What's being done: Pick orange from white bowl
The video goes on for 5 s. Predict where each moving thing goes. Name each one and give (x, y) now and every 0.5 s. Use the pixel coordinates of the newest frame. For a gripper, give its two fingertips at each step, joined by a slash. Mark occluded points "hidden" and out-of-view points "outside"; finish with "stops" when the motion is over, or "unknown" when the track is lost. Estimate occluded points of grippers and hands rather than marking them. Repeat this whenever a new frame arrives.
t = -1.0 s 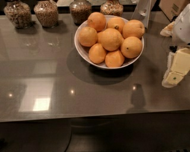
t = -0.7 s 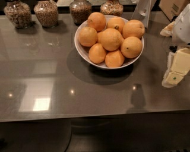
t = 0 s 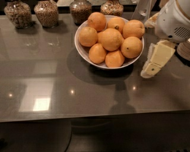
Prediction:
robot gripper: (145, 75)/(146, 25) (132, 70)/(136, 20) (124, 64)/(132, 18) (117, 58)/(129, 16) (110, 51)/(122, 20) (105, 49)/(114, 25) (104, 50)/(114, 26) (105, 51)/(115, 28) (106, 51)/(116, 30) (106, 51)/(117, 30) (107, 50)/(118, 29)

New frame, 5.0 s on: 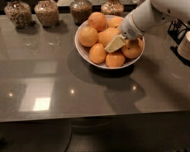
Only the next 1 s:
orange: (113, 38) (116, 34) (120, 31)
robot gripper: (107, 50)/(118, 29) (110, 47)/(123, 25) (115, 44)/(128, 22)

